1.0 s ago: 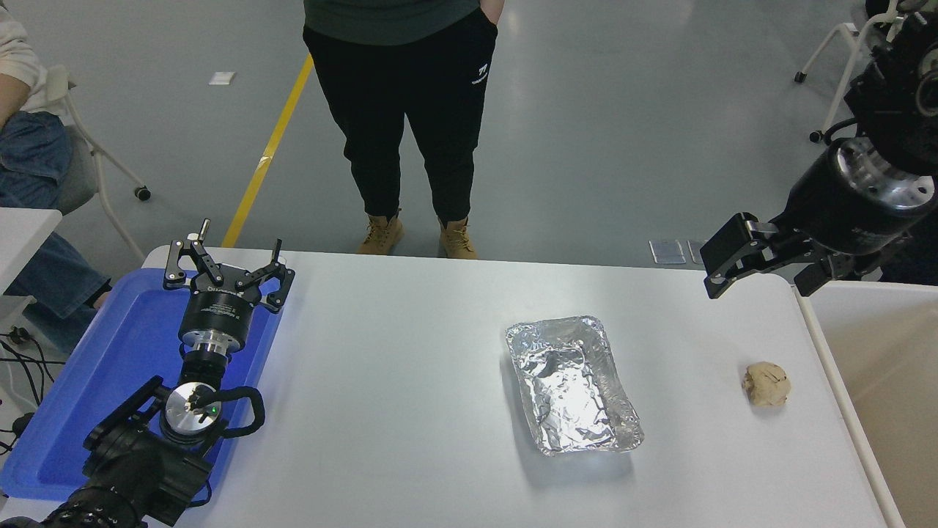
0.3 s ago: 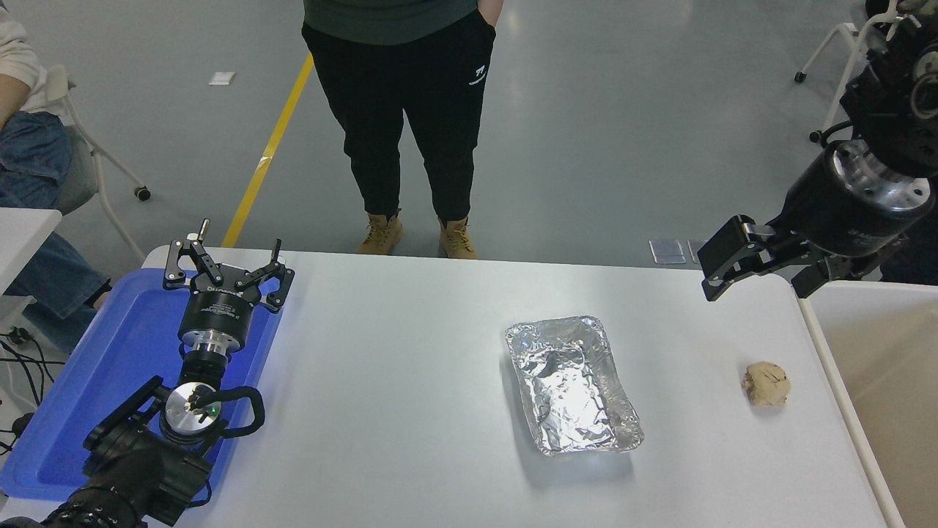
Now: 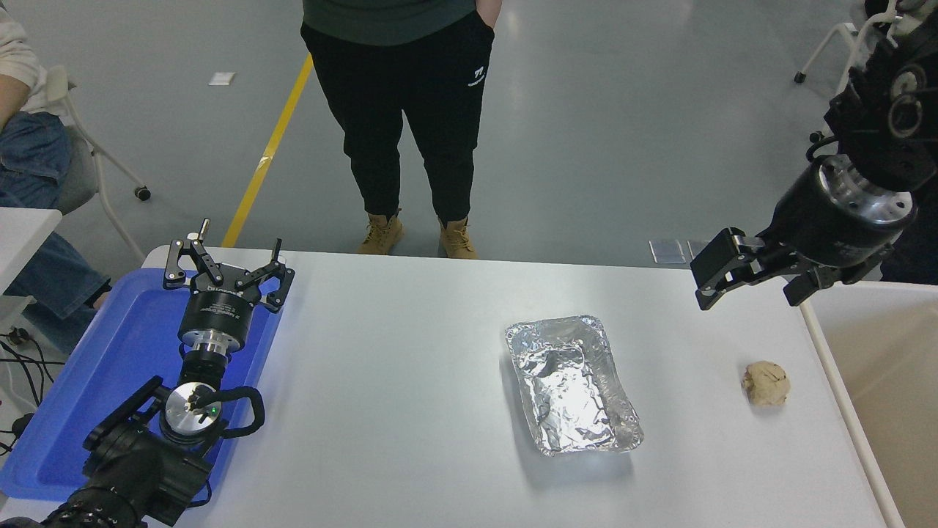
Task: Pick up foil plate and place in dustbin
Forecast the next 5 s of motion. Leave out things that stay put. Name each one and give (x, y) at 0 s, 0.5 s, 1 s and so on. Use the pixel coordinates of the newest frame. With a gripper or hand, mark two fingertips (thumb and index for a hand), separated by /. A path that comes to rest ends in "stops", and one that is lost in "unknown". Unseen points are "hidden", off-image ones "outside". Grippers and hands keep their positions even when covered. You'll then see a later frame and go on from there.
aluminum foil tray: (572, 386) (572, 386) (572, 386) (572, 386) (572, 386) (572, 385) (574, 381) (584, 347) (652, 280) (695, 254) (728, 245)
human hand: outside outside (874, 53)/(859, 47) (856, 88)/(846, 95) (850, 104)/(839, 110) (854, 109)/(843, 116) outside outside outside outside outside
robot's right gripper: (707, 300)/(788, 297) (656, 320)/(725, 309) (613, 349)/(671, 340) (600, 374)/(653, 367) (601, 386)/(635, 381) (618, 390)/(618, 390) (616, 387)/(616, 387) (632, 345)/(632, 345) (707, 280)/(707, 280) (760, 246)/(760, 246) (796, 239)/(796, 239)

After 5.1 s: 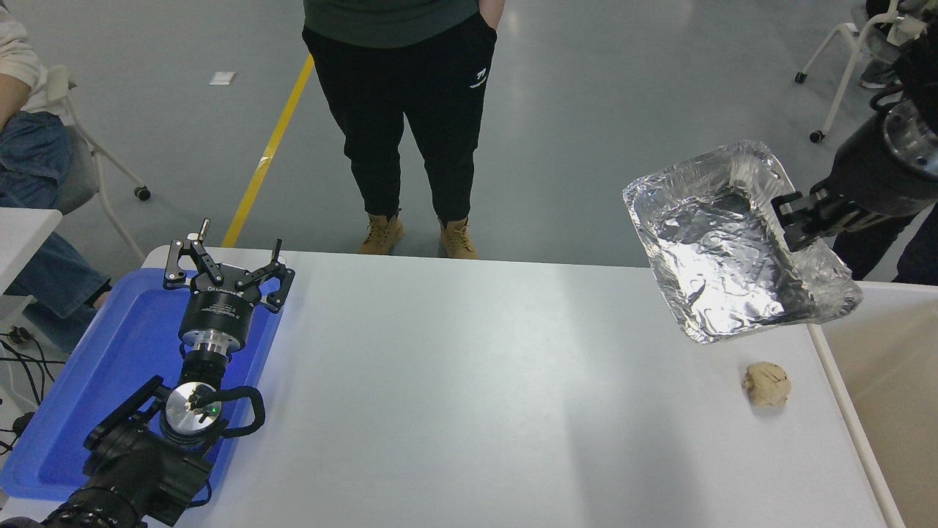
aluminum foil tray: (736, 243) (854, 240) (914, 276) (936, 333) (926, 382) (916, 395) hidden hidden hidden hidden hidden
robot's right gripper: (810, 237)/(810, 237) (917, 236)/(917, 236) outside outside outside outside (929, 365)/outside (834, 302)/(903, 310) (762, 255)/(827, 255) (686, 243)/(751, 237) (598, 257)/(666, 248)

